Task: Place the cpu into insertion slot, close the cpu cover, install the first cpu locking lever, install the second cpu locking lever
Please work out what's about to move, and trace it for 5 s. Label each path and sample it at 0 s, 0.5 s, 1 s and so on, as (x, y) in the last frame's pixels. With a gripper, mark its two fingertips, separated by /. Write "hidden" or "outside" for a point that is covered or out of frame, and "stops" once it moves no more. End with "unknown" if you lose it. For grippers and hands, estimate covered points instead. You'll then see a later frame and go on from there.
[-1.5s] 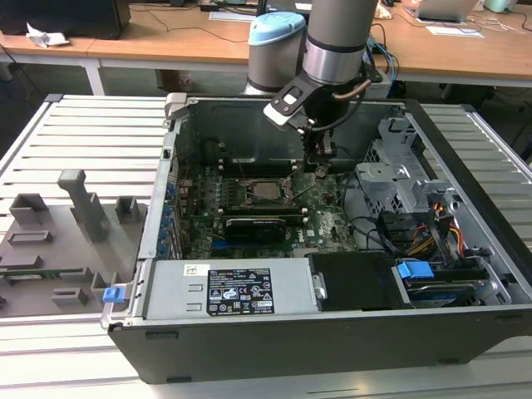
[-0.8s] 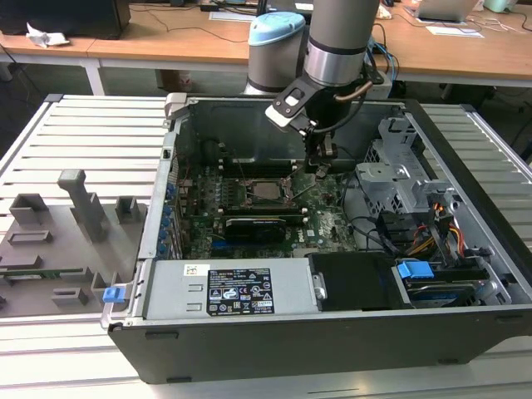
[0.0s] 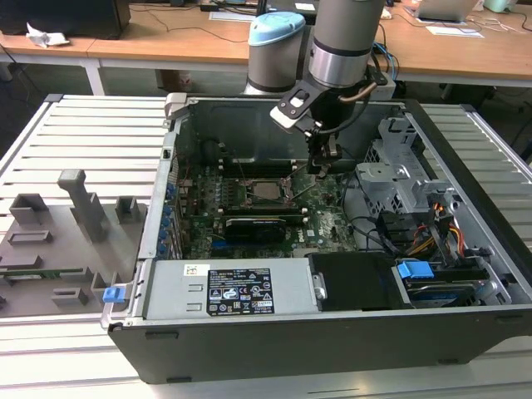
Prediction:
gripper: (313, 174)/(313, 174) (314, 174)/(314, 174) (315, 174)/(315, 174) (319, 174)/(319, 174) (322, 174)/(322, 173) (324, 176)/(324, 176) (323, 178)/(323, 177) stops

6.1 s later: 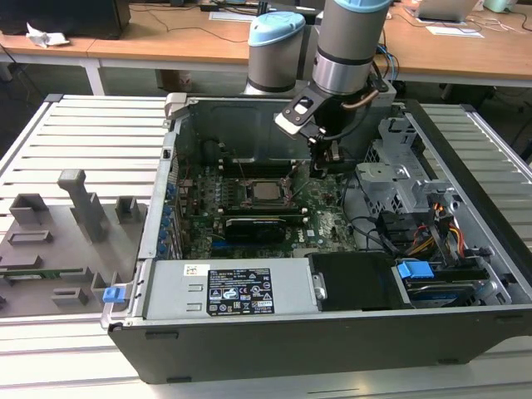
gripper: (316, 178)/(315, 178) (315, 178)/(314, 178) (314, 178)/(314, 178) (313, 178)/(313, 178) (312, 178)/(312, 178) (311, 178)/(311, 178) (309, 178)/(309, 178) (307, 178)/(307, 178) (306, 178)/(306, 178) stops

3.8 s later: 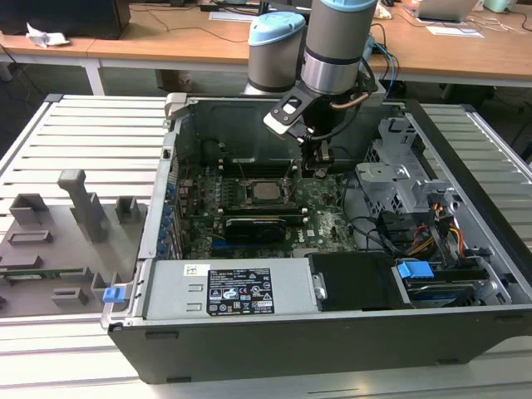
metal CPU socket cover: (291, 177) (290, 177) (289, 177) (288, 177) (287, 177) (284, 177) (272, 186) (267, 191) stops
gripper: (307, 178)/(307, 178) (305, 178)/(305, 178) (304, 179)/(304, 178) (301, 179)/(301, 179) (299, 180)/(299, 179) (297, 180)/(297, 180) (294, 181)/(294, 181) (291, 182)/(291, 182) (284, 182)/(284, 182) (275, 181)/(275, 181) (270, 181)/(269, 180)

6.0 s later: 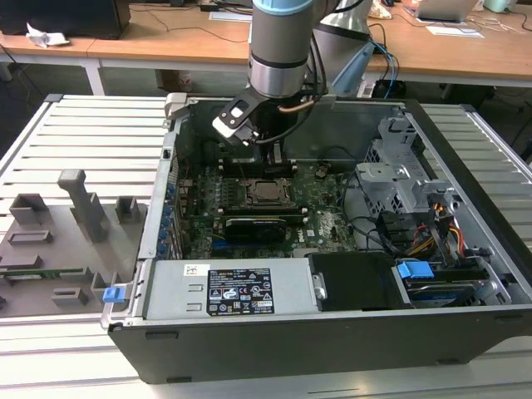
gripper: (268, 180)/(268, 180) (268, 176)/(268, 176) (269, 170)/(269, 170) (269, 162)/(269, 162) stops

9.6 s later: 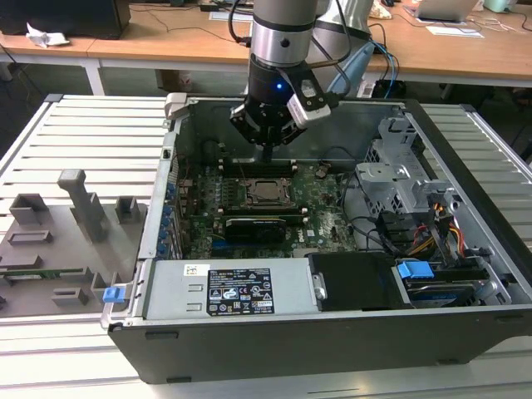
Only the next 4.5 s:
gripper: (266, 164)/(266, 164) (265, 164)/(265, 164) (252, 164)/(252, 164) (247, 162)/(246, 162) (240, 163)/(239, 163) (234, 165)/(233, 166) (231, 166)/(231, 166) (230, 165)/(230, 165) stops

